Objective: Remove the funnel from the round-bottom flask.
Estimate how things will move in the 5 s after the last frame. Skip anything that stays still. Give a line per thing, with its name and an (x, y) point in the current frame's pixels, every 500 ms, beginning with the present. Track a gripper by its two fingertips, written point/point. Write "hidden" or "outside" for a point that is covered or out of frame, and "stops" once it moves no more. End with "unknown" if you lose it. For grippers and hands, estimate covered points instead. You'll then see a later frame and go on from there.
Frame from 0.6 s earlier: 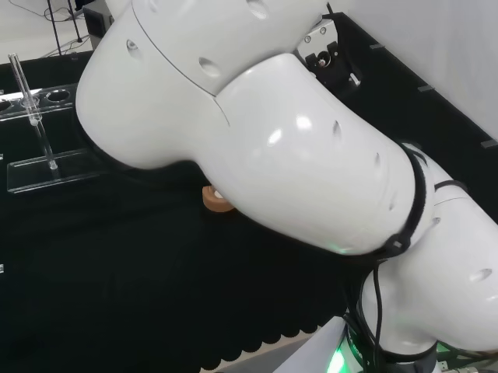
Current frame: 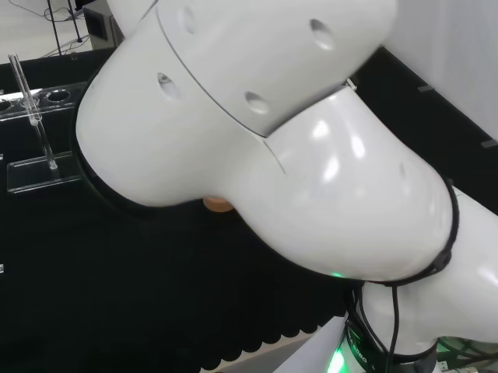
robot gripper: (268, 137)/(245, 110) (255, 139)/(233, 114) (242, 140)/(222, 117) (232, 142)/(212, 122) (227, 140)/(212, 126) (223, 133)/(214, 125) (220, 121)/(212, 112) (214, 109)/(205, 100) (202, 106)/(193, 97) (192, 109)/(183, 100) (187, 109)/(178, 100)

